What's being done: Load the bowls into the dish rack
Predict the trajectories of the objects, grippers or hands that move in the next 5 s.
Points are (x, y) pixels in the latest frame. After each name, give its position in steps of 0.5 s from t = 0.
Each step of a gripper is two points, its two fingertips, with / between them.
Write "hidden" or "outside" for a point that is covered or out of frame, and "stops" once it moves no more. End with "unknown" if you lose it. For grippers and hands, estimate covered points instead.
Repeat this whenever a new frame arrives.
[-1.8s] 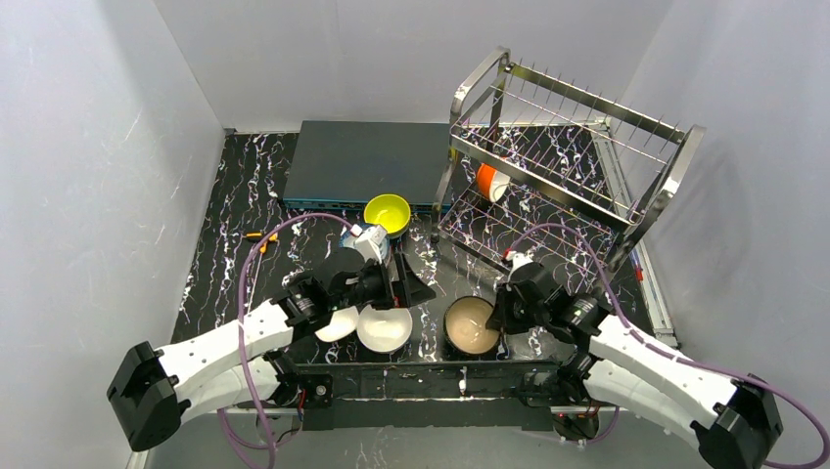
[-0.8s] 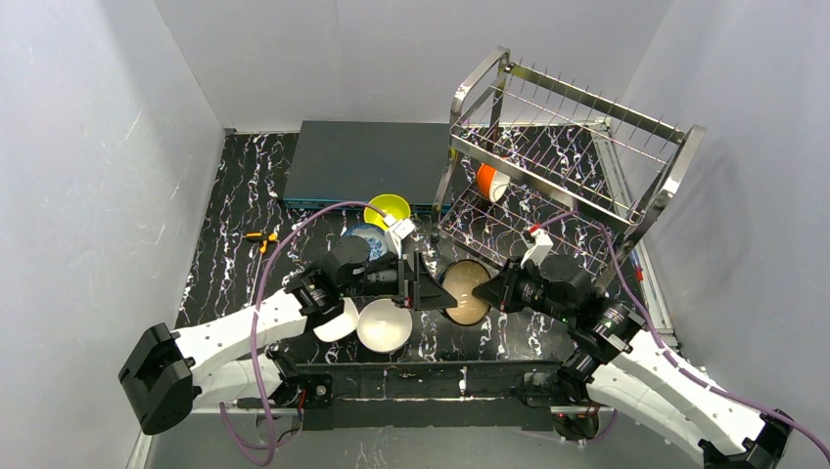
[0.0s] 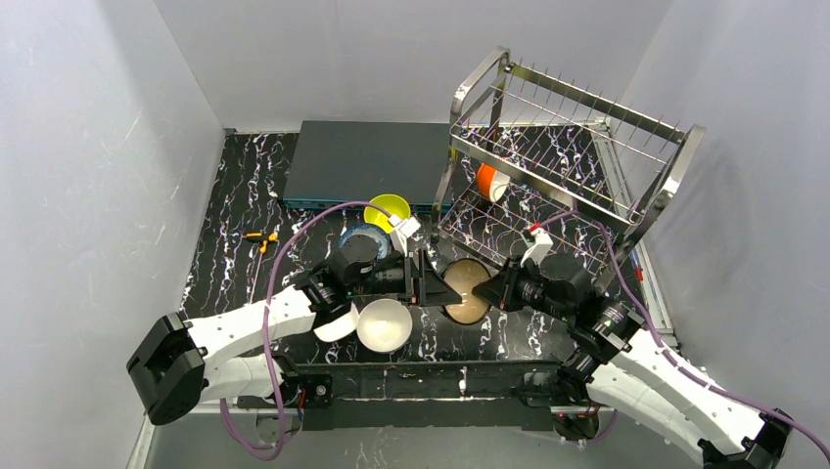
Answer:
dark blue bowl with tan interior: (466, 290) (466, 289) (459, 287) (452, 285) (478, 269) (511, 249) (516, 237) hidden (520, 225) (512, 238) (500, 250)
robot's left gripper: (449, 298)/(462, 299) (449, 295)/(462, 297) (444, 288)/(460, 292) (432, 288)/(450, 297) (464, 261)/(483, 274) (494, 247)/(514, 259) (498, 225)/(520, 239) (503, 205)/(524, 223) (518, 190)/(519, 191) (503, 204)/(505, 205) (481, 227)/(482, 228)
robot's right gripper: (474, 288)/(476, 288) (462, 282)/(482, 280) (465, 264)/(492, 258) (443, 241)/(467, 224) (435, 210)/(458, 184) (437, 207)/(461, 180) (451, 206)/(475, 177) (456, 208)/(479, 179) (453, 212)/(476, 185) (452, 212)/(476, 185) (456, 211)/(485, 192)

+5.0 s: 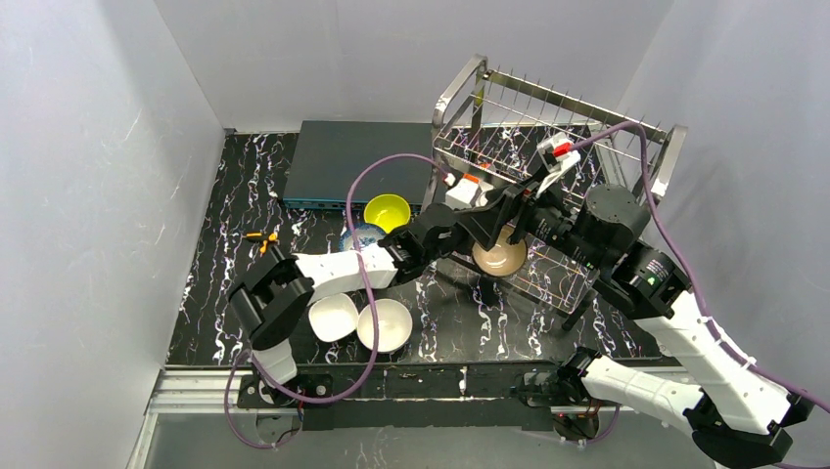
dark blue bowl with tan interior: (499, 251) (480, 270) (466, 301) (462, 318) (461, 315) (449, 286) (422, 256) (427, 253) (431, 255) stops
robot's left gripper: (480, 227)/(481, 228) (465, 236)/(467, 237) (448, 278)/(450, 279) (444, 293)/(457, 301) (447, 302)/(449, 303) (429, 260)/(431, 261) (396, 234)/(398, 235) (401, 220)/(403, 221) (381, 233)/(421, 246) (393, 250)/(419, 254) (410, 258)/(421, 259)
robot's right gripper: (456, 212)/(485, 193) (457, 211)/(488, 193) (453, 217)/(484, 200) (453, 217)/(484, 202) (453, 217)/(484, 202) (448, 221)/(479, 207) (432, 233)/(460, 221) (437, 242)/(440, 241) (440, 250)/(443, 249) (435, 248)/(437, 246) (430, 245)/(432, 243)

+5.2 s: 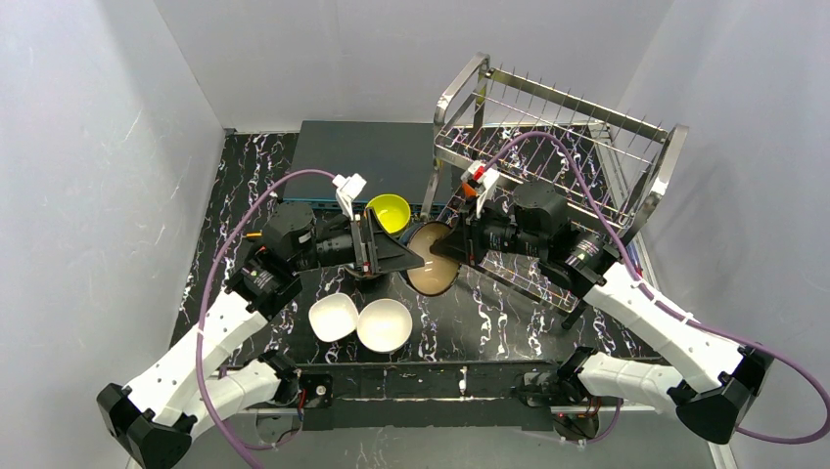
dark blue bowl with tan interior: (433, 258) (438, 259) (444, 264) (455, 268) (473, 260) (494, 245) (510, 240) (515, 237) stops
robot's left gripper: (413, 262)/(424, 261) (418, 263)/(428, 262) (419, 267)/(432, 265) (427, 267)/(445, 269) (458, 252)/(478, 259) (475, 233)/(497, 245) (496, 212)/(505, 218) (501, 213)/(503, 214) (492, 215)/(508, 225) (478, 230)/(493, 236) (474, 234)/(499, 241)
robot's right gripper: (431, 245)/(432, 243) (438, 247)/(439, 245) (431, 243)/(449, 224) (444, 229)/(471, 205) (457, 220)/(486, 196) (467, 219)/(499, 195) (478, 220)/(511, 197) stops

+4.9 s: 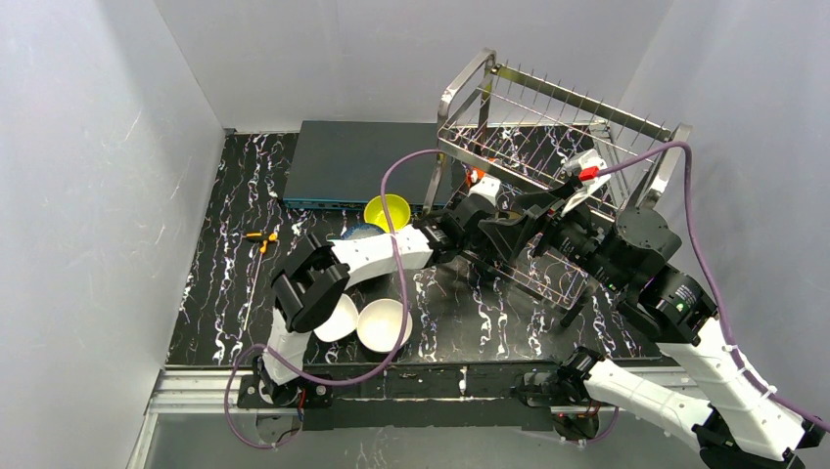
dark blue bowl with tan interior: (512, 232) (507, 236) (482, 239) (443, 229) (447, 243) (450, 254) (450, 257) (452, 258) (452, 257) (449, 243) (461, 221)
robot's left gripper: (473, 232)/(499, 241) (489, 234)/(491, 234) (459, 229)/(461, 229) (411, 211)/(413, 212) (399, 210)/(430, 218) (409, 235)/(435, 241) (434, 264)/(445, 270) (436, 263)/(446, 268) (430, 262)/(447, 264) (429, 247)/(450, 254) (443, 223)/(466, 238)
robot's right gripper: (480, 219)/(513, 197) (480, 219)/(512, 197) (471, 218)/(504, 199) (450, 232)/(481, 220) (461, 232)/(461, 231) (462, 244)/(463, 243) (456, 246)/(457, 245) (455, 243)/(464, 237) (446, 235)/(475, 216) (450, 226)/(478, 206) (455, 226)/(483, 206)

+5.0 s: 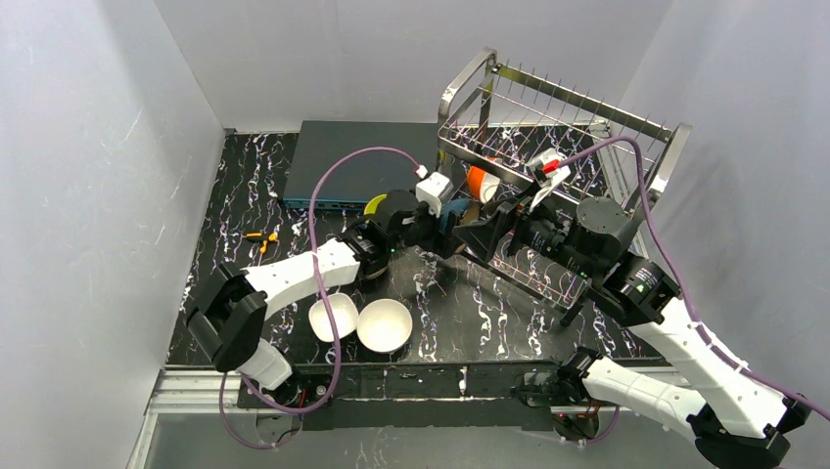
robot's left gripper: (442, 223)/(465, 238) (446, 217)/(469, 235) (449, 205)/(472, 225) (451, 208)/(471, 229) (458, 212)/(478, 232) (456, 210)/(477, 231) (447, 206)/(468, 226) (455, 208)/(476, 228) (455, 208)/(476, 228) (449, 205)/(476, 229) (439, 202)/(467, 225)

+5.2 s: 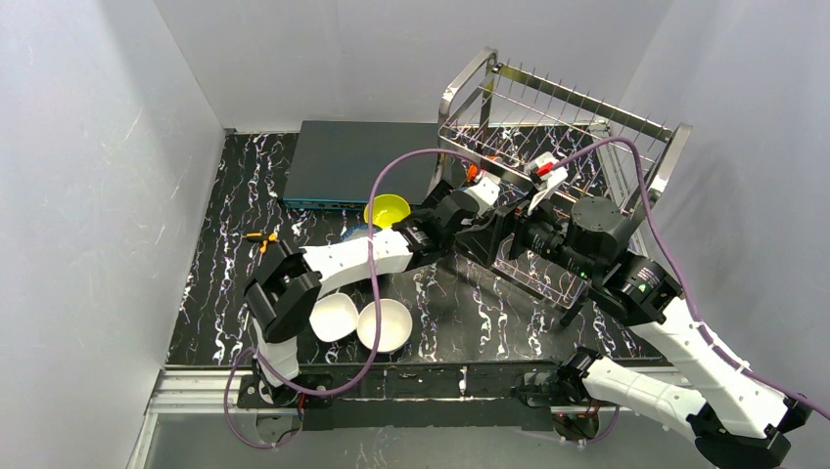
round white bowl: (384, 325) (384, 325) (384, 325) (384, 325) (384, 325) (384, 325) (384, 325) (385, 326) (395, 334) (407, 324) (416, 311)
robot's left gripper: (438, 201)/(466, 225) (422, 221)/(456, 246) (386, 272)/(422, 283) (359, 281)/(396, 279) (368, 302)/(399, 297) (364, 294)/(394, 284) (353, 290)/(382, 275) (332, 295)/(363, 281) (336, 304)/(366, 288) (358, 305)/(384, 293) (384, 289)/(399, 285)
robot's right gripper: (458, 232)/(487, 212) (457, 232)/(486, 213) (452, 229)/(480, 211) (441, 236)/(467, 221) (431, 262)/(454, 246) (426, 287)/(448, 271) (413, 322)/(432, 304) (400, 338)/(416, 322) (406, 328)/(408, 326) (419, 312)/(420, 311) (429, 294)/(429, 294)

